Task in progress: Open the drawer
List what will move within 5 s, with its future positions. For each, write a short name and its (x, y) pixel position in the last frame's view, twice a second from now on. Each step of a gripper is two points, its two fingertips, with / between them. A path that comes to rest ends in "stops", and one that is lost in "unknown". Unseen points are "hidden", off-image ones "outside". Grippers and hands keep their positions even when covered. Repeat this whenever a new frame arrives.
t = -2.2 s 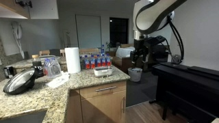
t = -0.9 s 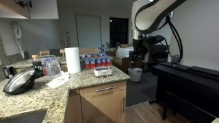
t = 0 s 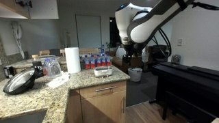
gripper: (136, 57)/(130, 65) (135, 55)/(130, 65) (130, 61)/(128, 71) (124, 67)/(122, 78) (119, 73)/(120, 83) (120, 76)/(121, 87) (121, 77)/(123, 87) (115, 87)/(119, 98) (111, 97)/(117, 106) (107, 98)/(113, 106) (106, 91)/(110, 99)

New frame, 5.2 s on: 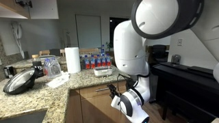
gripper: (108, 86)/(110, 95) (108, 82)/(109, 91) (109, 86)/(110, 95) (109, 88)/(110, 97) (109, 86)/(110, 94) (109, 88)/(110, 97) (109, 89)/(110, 97) (108, 89)/(109, 97) (106, 88)/(106, 96) (105, 87)/(105, 92) (105, 87)/(105, 89)

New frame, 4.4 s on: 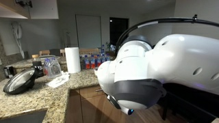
wooden drawer with metal handle: (103, 90) (103, 90) (103, 90) (103, 90) (103, 90) (103, 90) (103, 90) (103, 92) (104, 93) (105, 94) (105, 95)
gripper: (105, 88)/(105, 93) (105, 87)/(105, 89) (105, 87)/(105, 89) (105, 87)/(105, 89) (104, 87)/(105, 89) (105, 88)/(105, 89) (105, 88)/(105, 89) (105, 89)/(105, 90) (108, 93)/(108, 94) (105, 98)/(105, 102) (99, 104)/(100, 114)

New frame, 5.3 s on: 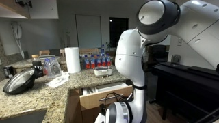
gripper: (101, 106)/(104, 118) (103, 114)/outside (102, 103)/(106, 117) (107, 101)/(108, 113) (107, 99)/(106, 111) (112, 96)/(111, 107) (113, 94)/(113, 104) (112, 95)/(113, 105) (109, 97)/(112, 106) (110, 98)/(113, 107) (111, 99)/(115, 109)

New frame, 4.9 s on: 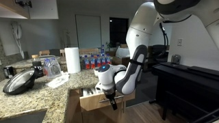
wooden drawer with metal handle: (106, 97) (107, 97) (108, 99) (109, 100) (110, 101) (111, 102) (112, 103) (112, 103) stops
gripper: (111, 99)/(115, 109) (112, 101)/(116, 111) (113, 103)/(117, 115) (112, 106)/(116, 118) (112, 107)/(116, 120) (113, 111)/outside (114, 114)/outside (114, 116)/outside (115, 117)/outside (114, 117)/outside (111, 119)/outside

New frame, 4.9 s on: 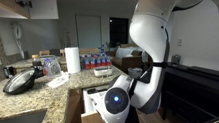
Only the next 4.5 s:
gripper: (112, 117)/outside (109, 117)/outside (109, 101)/(101, 116) (116, 97)/(106, 108) (129, 94)/(118, 104) (140, 76)/(130, 85) (147, 68)/(139, 74) stops

